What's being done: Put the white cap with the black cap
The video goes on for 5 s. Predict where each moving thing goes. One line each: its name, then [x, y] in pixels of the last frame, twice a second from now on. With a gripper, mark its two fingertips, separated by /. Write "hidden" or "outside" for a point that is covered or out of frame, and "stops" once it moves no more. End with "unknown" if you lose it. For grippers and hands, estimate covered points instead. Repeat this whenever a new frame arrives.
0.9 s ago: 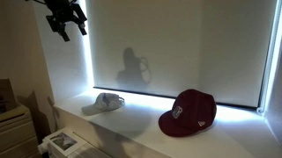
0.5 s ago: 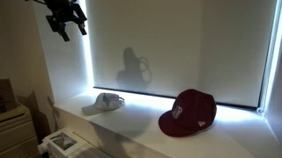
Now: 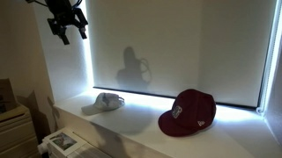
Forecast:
white baseball cap: [104, 104] [104, 104] [104, 104] [104, 104] [104, 104] [104, 104] [105, 104] [105, 104] [105, 104] [105, 105] [111, 104]
gripper: [85, 39]/[68, 45] [76, 70]/[59, 72] [79, 72]/[65, 74] [90, 80]/[79, 80] [91, 82]/[82, 81] [104, 86]/[97, 83] [108, 97]/[102, 94] [107, 97]/[100, 95] [105, 97]/[97, 96] [105, 100]/[98, 99] [107, 102]/[105, 101]

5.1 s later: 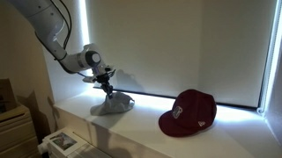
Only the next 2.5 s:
white baseball cap: [114, 104] [139, 90] [175, 86] [194, 84] [216, 108] [219, 129]
gripper: [111, 98]/[110, 98] [136, 79]/[135, 79] [172, 75]/[172, 75] [190, 69]/[190, 69] [203, 59]/[204, 57] [188, 88]/[193, 81]

